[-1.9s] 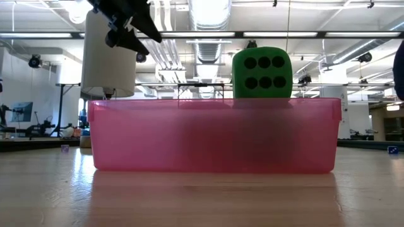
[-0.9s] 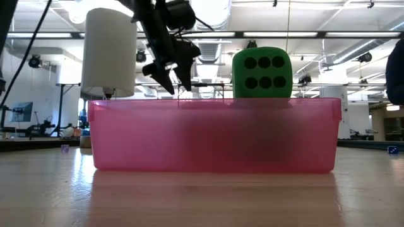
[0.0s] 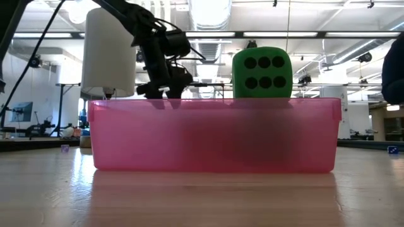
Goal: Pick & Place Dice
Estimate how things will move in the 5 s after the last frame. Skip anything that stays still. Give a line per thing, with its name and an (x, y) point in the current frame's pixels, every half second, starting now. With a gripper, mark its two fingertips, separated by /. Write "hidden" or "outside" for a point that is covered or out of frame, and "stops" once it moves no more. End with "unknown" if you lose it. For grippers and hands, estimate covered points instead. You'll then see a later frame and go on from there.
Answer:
robot's left gripper: (164, 114)/(178, 113) (169, 120)/(181, 117) (182, 109)/(194, 102) (174, 105)/(187, 98) (168, 109)/(178, 105) (163, 114)/(174, 111) (165, 114)/(176, 109) (164, 114)/(174, 109) (161, 114)/(172, 111) (163, 113)/(172, 111) (167, 117)/(176, 115)

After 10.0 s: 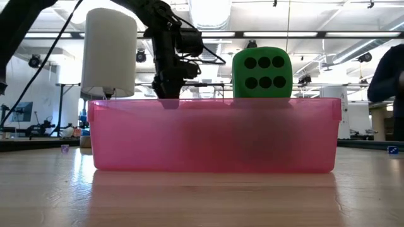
teal foam die: hidden hidden hidden hidden hidden hidden hidden hidden hidden (172, 103) (180, 77)
robot's left gripper: (168, 111)/(175, 110) (171, 114)/(178, 114) (169, 115)/(176, 115) (169, 120)/(176, 121) (170, 117)/(177, 117) (169, 120)/(176, 121) (168, 123)/(175, 123) (169, 122)/(176, 122) (169, 118)/(175, 118) (169, 93)/(172, 90) (176, 71)/(173, 63)

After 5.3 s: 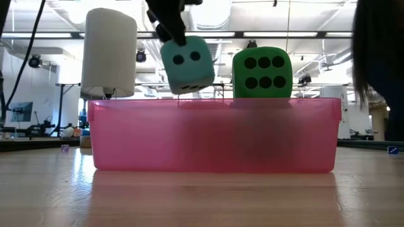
teal foam die: (187, 65) (194, 65) (176, 80) (156, 96) (157, 96) (159, 98) (164, 99) (173, 99) (173, 101) (178, 100) (179, 101)
pink plastic bin: (215, 135) (215, 135) (215, 135) (215, 135) (215, 135) (216, 135) (220, 135) (232, 135) (234, 135) (238, 135) (240, 135)
green foam die: (263, 76) (263, 76) (263, 76) (263, 76) (263, 76) (265, 75) (270, 75) (280, 75) (282, 74) (285, 75) (286, 75)
robot's left gripper: (185, 59)/(183, 46) (193, 60)/(194, 45) (193, 61)/(193, 44) (194, 60)/(194, 43) (157, 70)/(151, 60) (150, 72)/(145, 65) (158, 78)/(156, 73) (170, 76)/(170, 68) (169, 82)/(169, 75) (171, 82)/(173, 75) (170, 76)/(167, 66)

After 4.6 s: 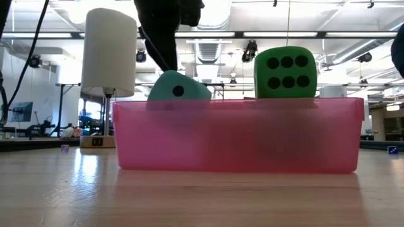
teal foam die: (179, 100) (180, 101) (181, 102) (184, 100) (189, 96) stops
pink plastic bin: (239, 135) (240, 135) (241, 135) (245, 135) (252, 135) (254, 135) (254, 135) (254, 135) (254, 135) (260, 135) (264, 135)
green foam die: (285, 75) (286, 75) (287, 75) (290, 75) (295, 75) (297, 75) (297, 75) (297, 75) (297, 75) (301, 74) (304, 74)
robot's left gripper: (172, 79)/(175, 71) (168, 79)/(164, 71) (168, 87)/(165, 82) (170, 81)/(167, 75) (186, 74)/(186, 66) (199, 63)/(202, 51) (181, 69)/(182, 62) (172, 77)/(172, 62) (174, 82)/(174, 61) (174, 74)/(171, 42) (170, 59)/(164, 13)

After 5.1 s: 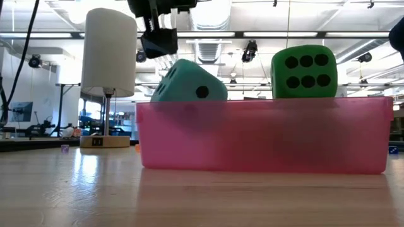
robot's left gripper: (172, 53)/(166, 5) (168, 49)/outside (174, 74)/(171, 40) (187, 74)/(192, 54) (190, 73)/(194, 56) (188, 73)/(190, 50) (188, 71)/(188, 46) (187, 69)/(186, 42) (181, 49)/(171, 8) (178, 44)/(166, 3) (179, 39)/(170, 2)

